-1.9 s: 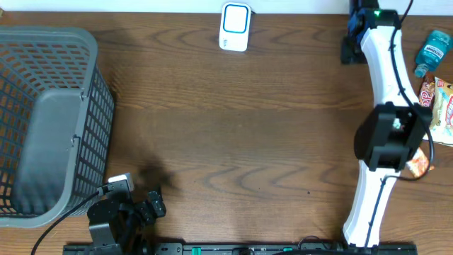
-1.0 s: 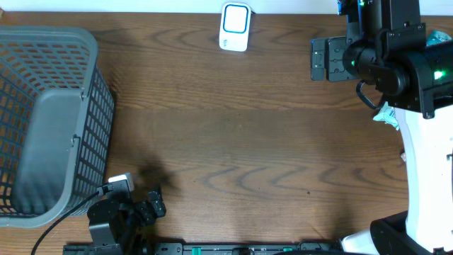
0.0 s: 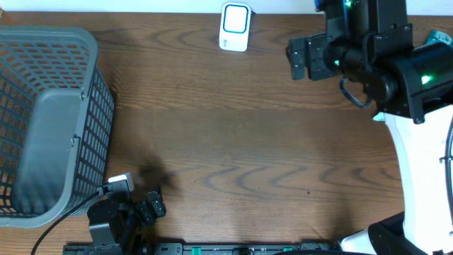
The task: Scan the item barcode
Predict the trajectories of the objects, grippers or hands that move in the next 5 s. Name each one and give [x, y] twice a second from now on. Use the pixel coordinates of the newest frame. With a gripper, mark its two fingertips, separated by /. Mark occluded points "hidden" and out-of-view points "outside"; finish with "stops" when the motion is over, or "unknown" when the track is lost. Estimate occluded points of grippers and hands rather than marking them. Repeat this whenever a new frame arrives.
robot's right gripper: [289, 51]/[337, 41] [283, 61]/[335, 38] [300, 77]/[355, 52] [334, 111]/[393, 87] [362, 139]/[426, 119] [387, 178]/[451, 164] [380, 184]/[437, 176] [334, 152]/[381, 147] [323, 146]/[367, 142] [318, 136]/[358, 135] [329, 139]/[368, 137]

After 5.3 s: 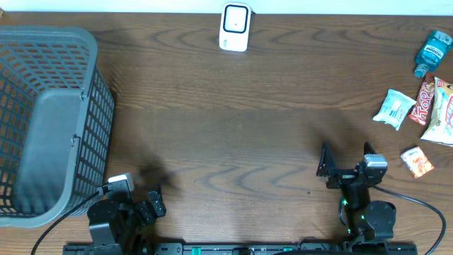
robot's left gripper: [125, 193]/[158, 186] [125, 193]/[158, 186] [125, 193]/[158, 186] [125, 193]/[158, 186] [118, 154]/[154, 152] [120, 145]/[157, 145] stops

